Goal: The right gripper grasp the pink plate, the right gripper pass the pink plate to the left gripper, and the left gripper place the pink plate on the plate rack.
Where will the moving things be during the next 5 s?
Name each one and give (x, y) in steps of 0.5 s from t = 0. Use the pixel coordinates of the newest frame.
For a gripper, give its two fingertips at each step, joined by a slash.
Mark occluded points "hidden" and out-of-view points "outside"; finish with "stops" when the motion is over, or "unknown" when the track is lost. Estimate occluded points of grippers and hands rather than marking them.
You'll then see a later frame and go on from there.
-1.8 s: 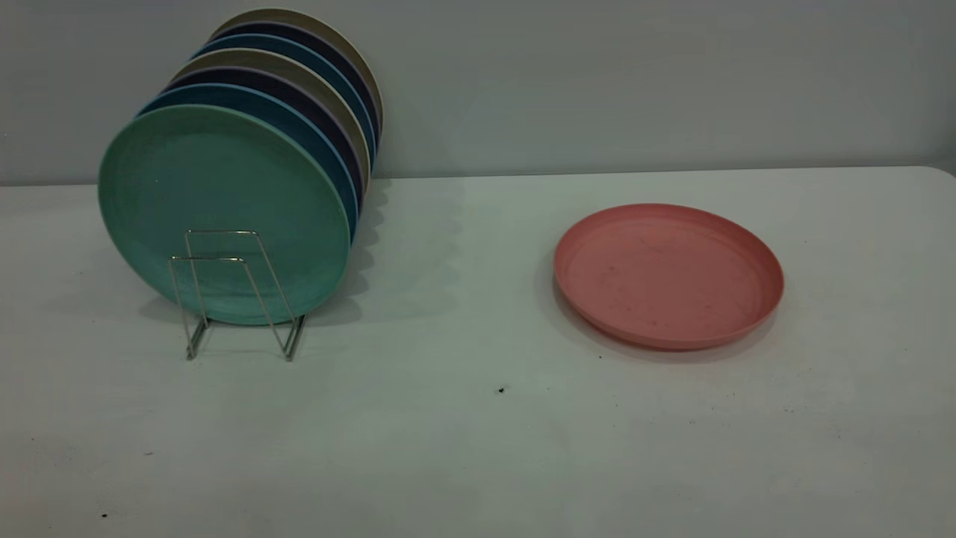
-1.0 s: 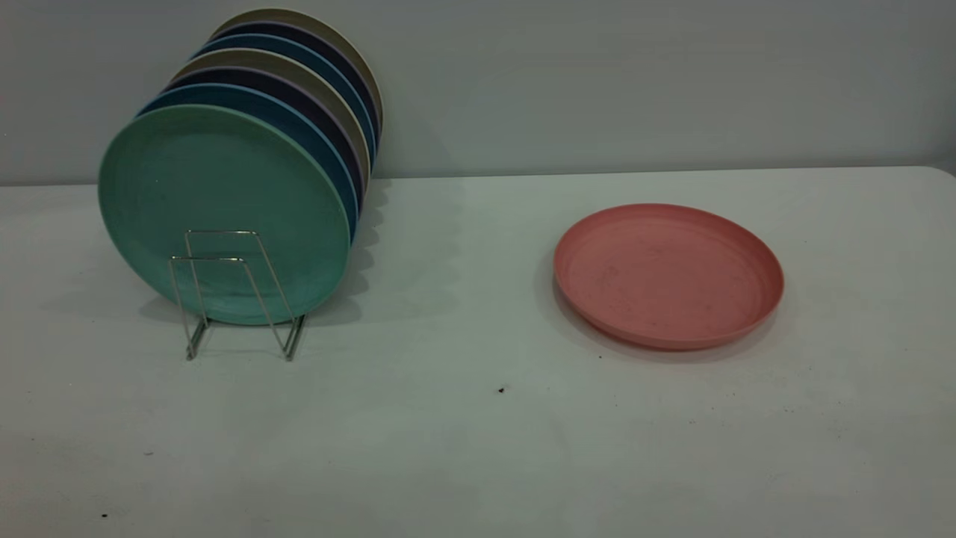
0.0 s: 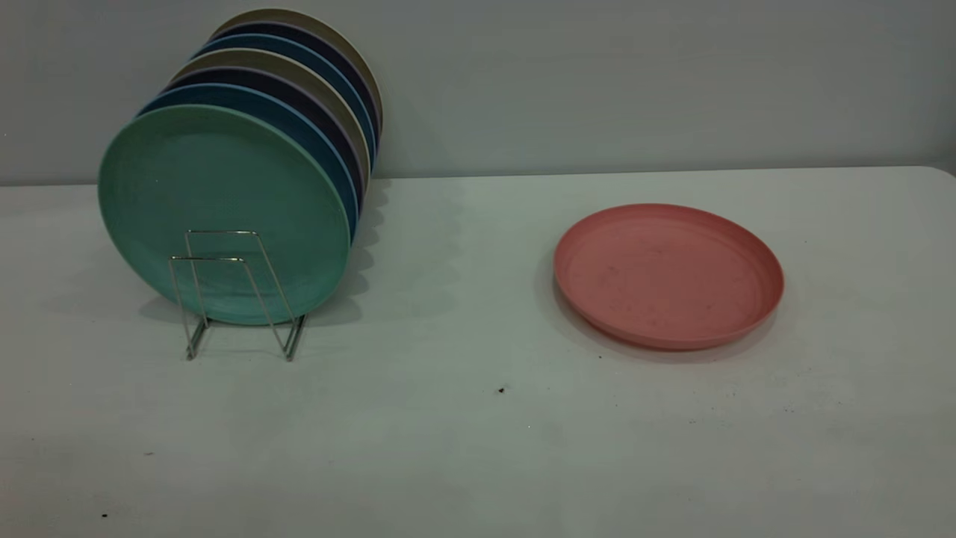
pink plate: (668, 276) (668, 276) (668, 276) (668, 276) (668, 276) (663, 276) (645, 301) (603, 277) (593, 251) (519, 216) (357, 166)
robot's left gripper: outside outside outside (291, 148)/(350, 158) (412, 216)/(469, 218) (414, 217)/(471, 217) (416, 212)/(472, 213) (434, 201)/(493, 194) (487, 225)/(524, 218) (482, 208)/(490, 208) (270, 18)/(271, 25)
robot's right gripper: outside outside outside (811, 186)/(864, 198) (768, 254)/(804, 272) (745, 280)/(778, 299) (737, 300)/(738, 301) (690, 282)/(690, 283) (674, 246)/(675, 247) (684, 153)/(696, 173) outside

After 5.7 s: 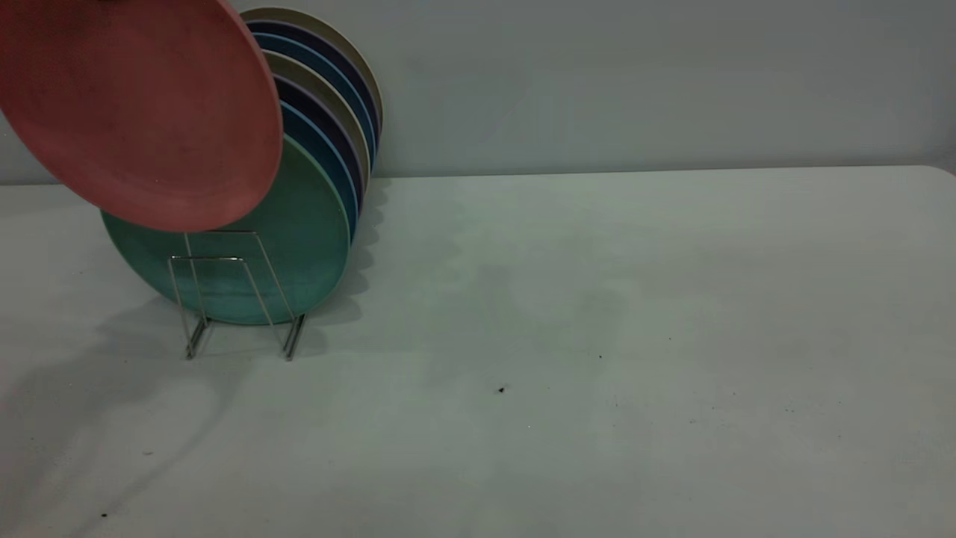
pink plate: (137, 99) (139, 94) (139, 139) (143, 122) (155, 149) (176, 190) (180, 216) (184, 243) (185, 254) stops
robot's left gripper: outside outside (131, 33)/(128, 42) outside/(127, 6) (141, 47)/(138, 56) (179, 140)/(177, 148) (185, 162)/(180, 178) (173, 112)/(161, 153) outside outside outside

